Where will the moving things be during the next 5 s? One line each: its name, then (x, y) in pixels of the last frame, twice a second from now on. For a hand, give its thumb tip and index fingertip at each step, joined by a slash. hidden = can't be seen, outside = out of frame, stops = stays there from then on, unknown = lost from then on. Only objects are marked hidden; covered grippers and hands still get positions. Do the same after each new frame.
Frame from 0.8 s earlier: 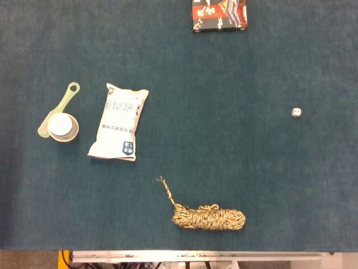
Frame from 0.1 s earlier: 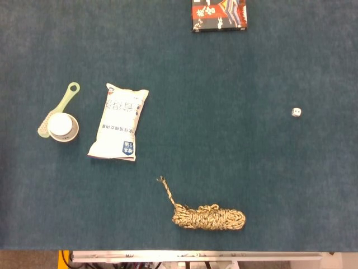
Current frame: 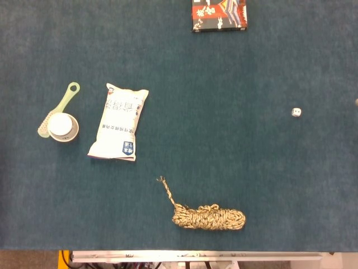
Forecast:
small white die: (296, 112) (296, 112) (296, 112) (296, 112) (296, 112) (296, 112) (291, 113) (286, 113) stops
silver five-fingered robot hand: (357, 128)/(357, 103) (351, 130)/(336, 109) (338, 127)/(326, 110) (328, 126)/(317, 112) (319, 125)/(308, 112) (313, 124)/(302, 111) (307, 123)/(296, 111) (302, 124)/(290, 112) (301, 120)/(290, 107) (301, 116)/(290, 104) (297, 116)/(287, 104)

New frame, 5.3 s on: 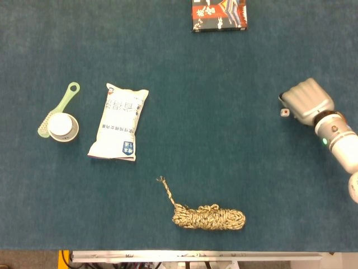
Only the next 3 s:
small white die: (285, 113) (284, 117) (282, 120) (280, 124) stops
silver five-fingered robot hand: (295, 117)/(285, 105) (294, 122)/(284, 110) (294, 126)/(283, 114) (293, 131)/(281, 119) (297, 132)/(285, 118) (336, 131)/(321, 104) outside

